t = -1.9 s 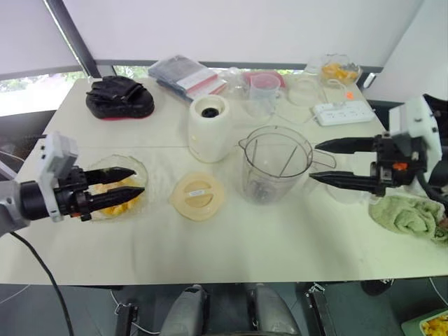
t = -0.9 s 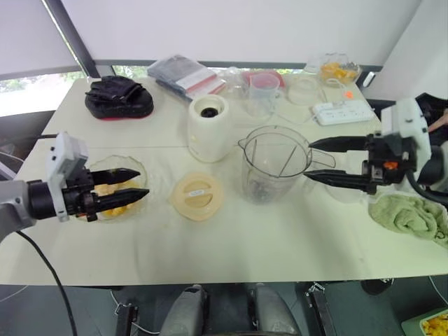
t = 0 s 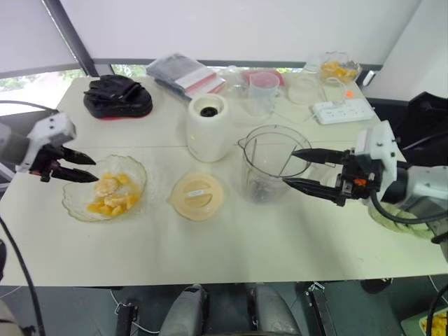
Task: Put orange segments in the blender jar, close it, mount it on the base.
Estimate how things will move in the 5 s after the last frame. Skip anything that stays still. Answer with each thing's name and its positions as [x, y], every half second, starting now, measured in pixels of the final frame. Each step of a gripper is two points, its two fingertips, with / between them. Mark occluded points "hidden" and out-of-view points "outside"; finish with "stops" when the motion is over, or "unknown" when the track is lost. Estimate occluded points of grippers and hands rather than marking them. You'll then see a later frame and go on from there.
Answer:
peeled orange segments: [115, 200] [115, 200] [115, 200] [115, 200] [115, 200] [115, 199] [122, 191] [117, 176] [163, 144] [239, 132] [287, 138]
left gripper: [96, 164]/[99, 179] [102, 185]/[100, 201] [113, 188]/[111, 205] [113, 189]/[111, 206] [118, 190]/[117, 206] [120, 193]/[120, 201] [128, 189]/[126, 194] [121, 175]/[120, 179] [166, 143]/[166, 148] [240, 129]/[242, 136] [292, 130]/[292, 142]
right gripper: [291, 153]/[282, 180] [289, 149]/[281, 176] [288, 145]/[281, 173] [289, 145]/[281, 172] [291, 144]/[282, 170] [293, 142]/[283, 169] [294, 142]/[284, 168] [295, 145]/[285, 171] [305, 156]/[292, 180] [322, 175]/[303, 195] [336, 195]/[313, 211]

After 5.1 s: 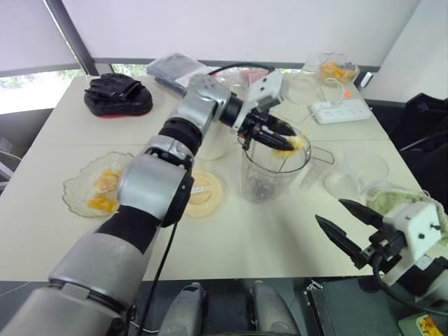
peeled orange segments: [289, 145] [262, 192] stops
clear plastic measuring cup: [353, 175] [353, 175] [353, 175] [353, 175] [353, 175] [353, 175] [353, 175] [350, 176] [348, 172] [351, 156] [353, 134]
left gripper: [296, 134]/[294, 148] [298, 110]/[294, 144] [225, 141]/[223, 169] [228, 155]/[230, 186] [227, 158]/[230, 188] [228, 158]/[230, 188] [229, 158]/[232, 188] [227, 159]/[230, 189] [226, 160]/[229, 190] [226, 165]/[230, 195] [229, 168]/[234, 197]
right gripper: [339, 200]/[315, 215] [386, 207]/[354, 214] [416, 223]/[382, 217] [413, 196]/[379, 190] [404, 197]/[370, 194] [405, 190]/[375, 187] [400, 183]/[374, 182] [388, 175]/[376, 176] [385, 168]/[377, 169] [391, 147]/[382, 148] [395, 120]/[387, 122]

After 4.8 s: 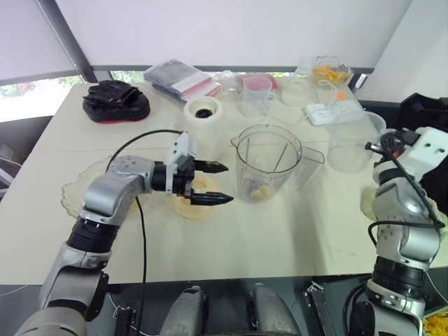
clear plastic measuring cup: [356, 141] [349, 125] [342, 109] [331, 106] [322, 112] [318, 117] [316, 120] [344, 99] [367, 141] [364, 155] [357, 159]
left gripper: [229, 169]/[234, 199] [229, 166]/[234, 194] [230, 162]/[235, 189] [228, 156]/[234, 182] [225, 152]/[233, 177] [226, 152]/[234, 179] [227, 153]/[234, 179] [227, 154]/[234, 181] [227, 154]/[234, 181] [226, 152]/[234, 179] [224, 152]/[232, 180]
right gripper: [397, 130]/[389, 132] [393, 104]/[385, 107] [389, 78]/[381, 82] [372, 69]/[365, 75] [355, 70]/[349, 77] [348, 73]/[342, 79] [342, 76]/[337, 83] [394, 71]/[386, 74] [409, 135]/[401, 138] [403, 154]/[394, 156] [393, 159]/[384, 160]

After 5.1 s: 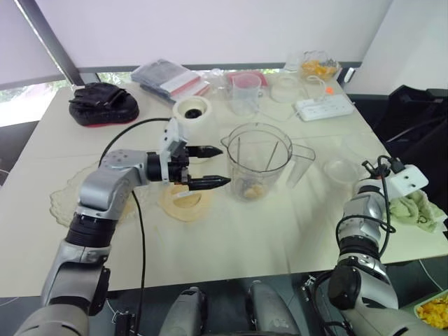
clear plastic measuring cup: [356, 160] [356, 160] [356, 160] [361, 161] [365, 164] stops
pale yellow blender lid: [195, 196] [195, 196] [195, 196] [195, 196] [195, 196] [195, 196] [195, 196] [195, 196] [196, 195] [197, 193] [191, 175]
left gripper: [223, 152]/[231, 180] [223, 153]/[231, 180] [224, 154]/[232, 182] [216, 154]/[223, 181] [195, 168]/[194, 193] [187, 173]/[186, 190] [192, 182]/[190, 197] [197, 182]/[196, 197] [200, 183]/[199, 195] [202, 184]/[202, 193] [196, 167]/[197, 176]
right gripper: [391, 160]/[382, 161] [397, 170]/[376, 167] [404, 183]/[372, 175] [384, 183]/[352, 179] [332, 170]/[306, 184] [305, 174]/[283, 195] [295, 184]/[275, 209] [291, 187]/[271, 212] [292, 186]/[271, 211] [294, 184]/[273, 210] [296, 181]/[275, 204]

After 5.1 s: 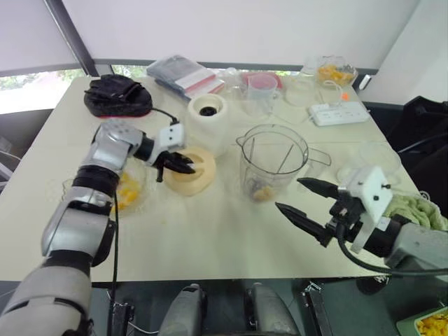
pale yellow blender lid: [189, 171] [184, 132] [218, 113] [262, 113] [278, 125] [280, 133] [276, 137] [273, 141] [269, 145] [268, 149] [269, 153]
left gripper: [194, 163]/[195, 172] [190, 123]/[192, 134] [225, 104]/[225, 117] [269, 105]/[268, 118] [284, 116]/[283, 129] [287, 124]/[285, 137] [283, 128]/[281, 140] [280, 133]/[278, 144] [276, 137]/[274, 149] [275, 142]/[272, 154] [276, 146]/[273, 157]
right gripper: [297, 180]/[275, 203] [296, 190]/[274, 206] [309, 190]/[283, 200] [317, 185]/[290, 191] [323, 175]/[294, 179] [325, 168]/[296, 171] [324, 165]/[296, 167] [320, 162]/[299, 163] [316, 159]/[301, 160] [314, 161]/[302, 162] [315, 163]/[303, 164]

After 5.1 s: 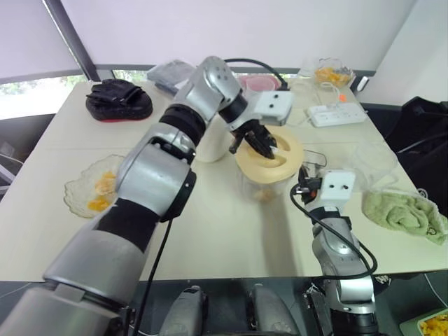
peeled orange segments: [265, 195] [266, 198] [266, 198] [266, 198] [266, 198] [266, 198] [265, 191] [269, 171] [286, 115] [255, 69] [204, 84]
pale yellow blender lid: [269, 154] [272, 155] [271, 153] [269, 152] [269, 151] [267, 150] [268, 146] [278, 121] [308, 53] hidden [204, 1]
clear blender jar: [272, 167] [273, 170] [273, 169] [271, 169] [271, 168] [270, 167] [270, 162] [278, 140] [299, 73] [263, 26] [204, 40]
left gripper: [277, 147]/[274, 158] [279, 148]/[277, 159] [278, 146]/[277, 157] [275, 144]/[276, 156] [273, 141]/[273, 157] [276, 118]/[278, 140] [277, 69]/[290, 75] [221, 105]/[229, 116] [204, 140]/[219, 159] [201, 157]/[219, 174] [188, 160]/[209, 176]
right gripper: [316, 164]/[303, 165] [318, 167]/[305, 167] [318, 165]/[305, 166] [316, 162]/[304, 162] [316, 161]/[303, 161] [315, 160]/[302, 160] [316, 155]/[303, 156] [325, 134]/[313, 135] [354, 62]/[342, 64] [322, 8]/[309, 10] [254, 27]/[242, 28]

